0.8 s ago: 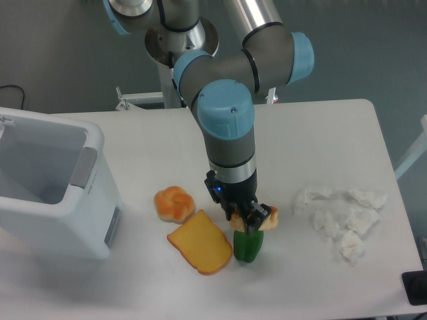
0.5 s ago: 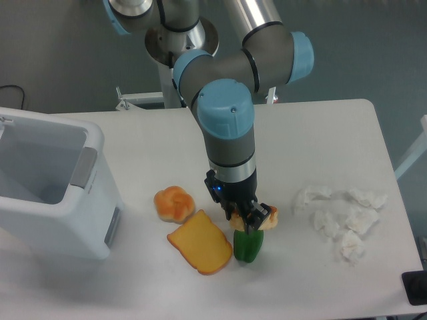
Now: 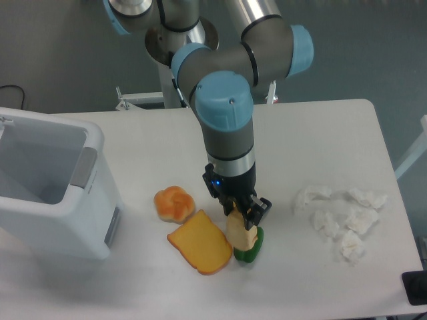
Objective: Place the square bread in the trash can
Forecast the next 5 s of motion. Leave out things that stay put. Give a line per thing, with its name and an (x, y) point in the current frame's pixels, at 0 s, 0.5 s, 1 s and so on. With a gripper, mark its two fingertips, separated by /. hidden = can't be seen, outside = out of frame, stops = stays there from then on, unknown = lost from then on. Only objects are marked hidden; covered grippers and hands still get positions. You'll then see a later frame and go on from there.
square bread loaf with orange crust: (241, 230) (184, 236) (149, 242) (140, 245) (140, 245) (140, 245) (142, 247) (149, 251) (155, 255) (138, 242) (92, 211)
gripper: (253, 229)/(234, 215) (248, 212)/(225, 196) (232, 209)/(205, 191) (190, 238)/(164, 214) (172, 251)/(141, 234) (169, 248)/(133, 243) (169, 251)/(137, 249) (156, 251)/(156, 251) (175, 258)/(175, 258) (150, 242)/(150, 242) (95, 211)/(95, 211)

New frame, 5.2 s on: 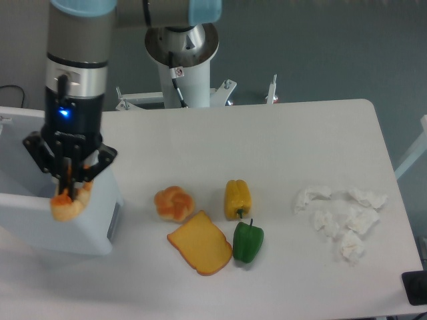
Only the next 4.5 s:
square bread loaf with orange crust: (71, 197) (36, 182) (29, 165) (30, 155) (31, 163) hidden hidden hidden hidden hidden
gripper: (78, 201)/(78, 201) (40, 185)/(40, 185) (55, 181)/(29, 172) (77, 176)/(35, 156) (77, 176)/(36, 156) (83, 161)/(45, 139) (118, 165)/(75, 147) (226, 188)/(181, 176) (283, 212)/(249, 191) (298, 213)/(272, 187)

